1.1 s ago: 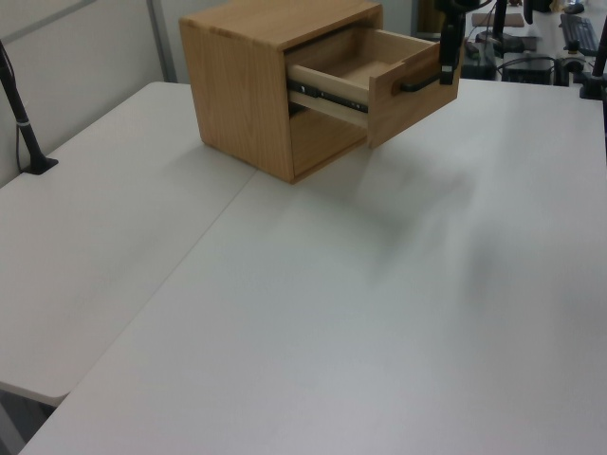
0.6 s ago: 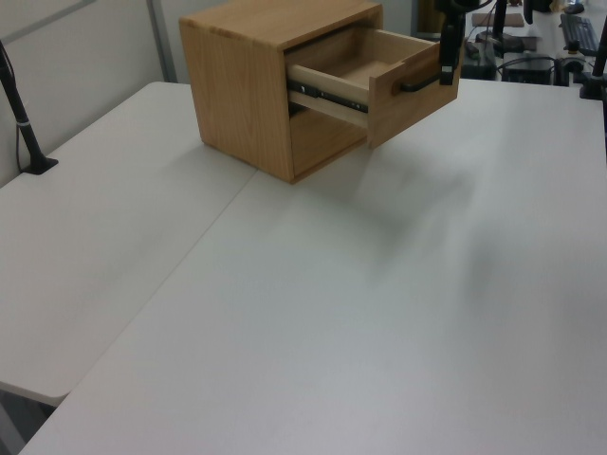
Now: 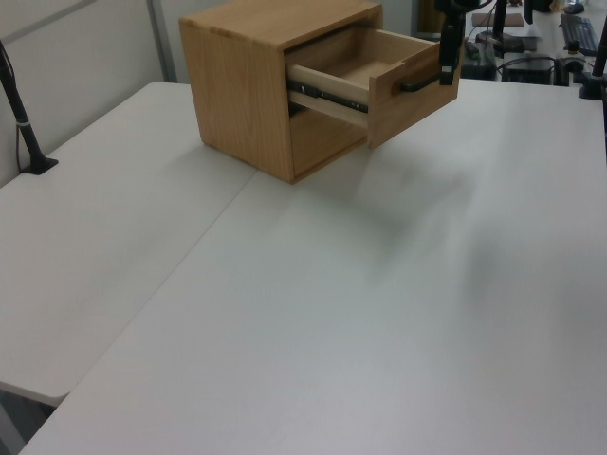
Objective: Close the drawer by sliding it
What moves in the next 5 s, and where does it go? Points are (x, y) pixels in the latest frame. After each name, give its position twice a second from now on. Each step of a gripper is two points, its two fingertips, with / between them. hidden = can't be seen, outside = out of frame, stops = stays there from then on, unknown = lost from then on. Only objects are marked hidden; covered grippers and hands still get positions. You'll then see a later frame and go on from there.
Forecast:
wooden drawer with black handle: (374, 81) (374, 81) (374, 81) (374, 81) (371, 80) (364, 77) (343, 70) (321, 63) (305, 58) stops
gripper: (452, 66)/(446, 84) (456, 66)/(450, 85) (464, 59)/(456, 76) (462, 72)/(446, 84) (433, 94)/(433, 94) (425, 87)/(424, 87) (400, 84)/(400, 84) (372, 76)/(372, 76) (354, 67)/(354, 67) (355, 64)/(354, 64) (389, 54)/(388, 54)

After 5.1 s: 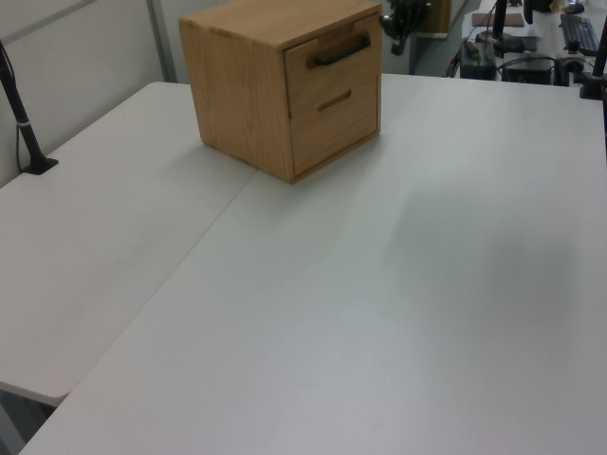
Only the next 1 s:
gripper: (398, 54)/(398, 54) (437, 62)/(426, 68) (459, 62)/(439, 80)

